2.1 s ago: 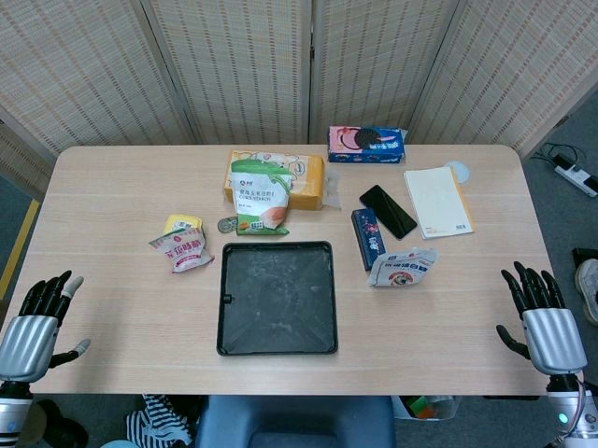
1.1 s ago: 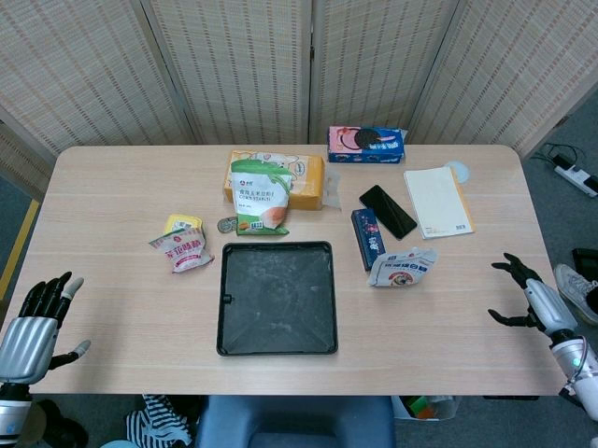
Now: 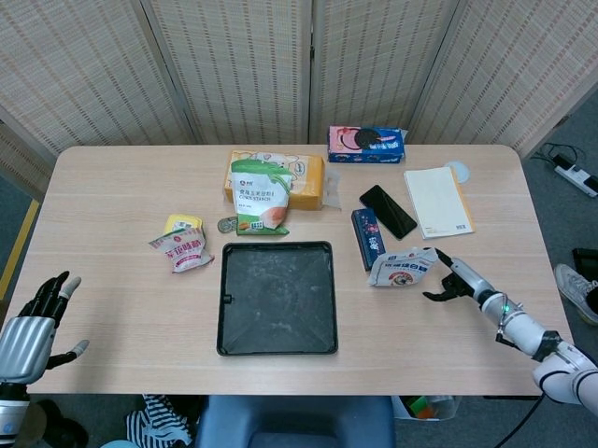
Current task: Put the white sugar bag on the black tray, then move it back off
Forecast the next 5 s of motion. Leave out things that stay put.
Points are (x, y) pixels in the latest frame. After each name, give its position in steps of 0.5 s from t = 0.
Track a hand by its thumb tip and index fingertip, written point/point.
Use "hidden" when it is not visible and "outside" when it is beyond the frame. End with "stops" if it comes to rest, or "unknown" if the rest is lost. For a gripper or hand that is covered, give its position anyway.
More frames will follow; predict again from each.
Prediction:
white sugar bag: (402, 268) (403, 277) (400, 281) (399, 287) (394, 298) (372, 299) (346, 294) stops
right robot hand: (423, 293)/(432, 250) (412, 291)/(408, 264) (403, 287)/(400, 267) (403, 292)/(398, 273) (402, 304)/(390, 283) (392, 301)/(371, 275) (380, 291)/(353, 258) (391, 298)/(365, 256) (408, 333)/(393, 281) (399, 329)/(394, 274) (383, 323)/(379, 271)

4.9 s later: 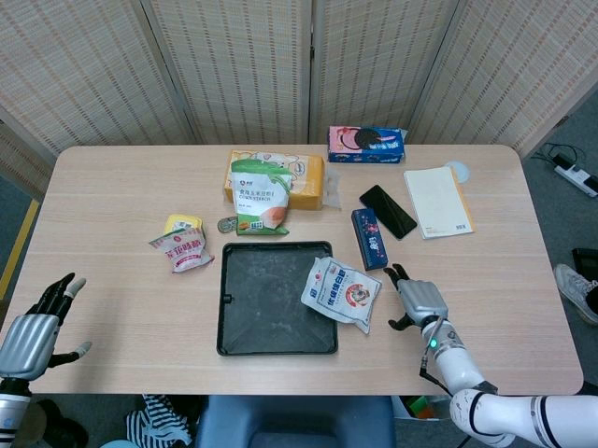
white sugar bag: (341, 293) (340, 293) (339, 292) (337, 288) (346, 284) (340, 279) (331, 287) (328, 297) (336, 293) stops
right robot hand: (389, 322)/(384, 270) (361, 326)/(357, 275) (357, 323)/(358, 275) (351, 315)/(353, 272) (355, 308)/(355, 272) (356, 300)/(349, 263) (353, 305)/(336, 266) (354, 311)/(332, 272) (365, 306)/(344, 268) stops

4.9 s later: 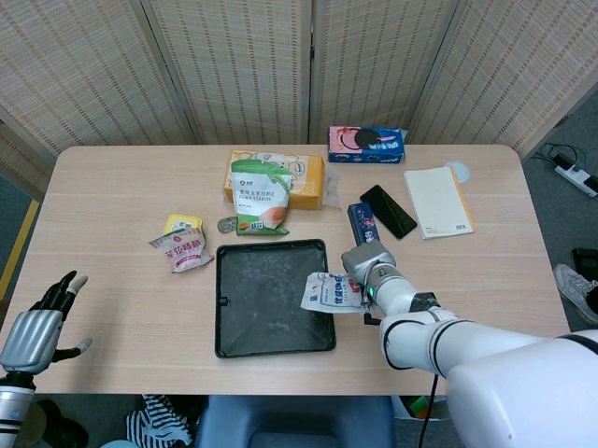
white sugar bag: (339, 293) (346, 293) (344, 293) (337, 290) (339, 293) (346, 280) (384, 266) (448, 264) (447, 263) (429, 259) (413, 261)
left robot hand: (91, 340)/(87, 276) (91, 340)/(87, 276) (92, 340)/(88, 276) (90, 340)/(86, 277) (92, 341)/(88, 277) (93, 341)/(89, 277) (93, 341)/(91, 279) (96, 345)/(95, 283) stops
right robot hand: (368, 305)/(347, 269) (371, 302)/(349, 268) (370, 302)/(348, 268) (363, 301)/(342, 266) (363, 308)/(347, 272) (365, 301)/(357, 264) (397, 292)/(397, 254) (456, 293)/(464, 257) (456, 293)/(464, 259) (439, 284)/(445, 253) (425, 286)/(429, 252)

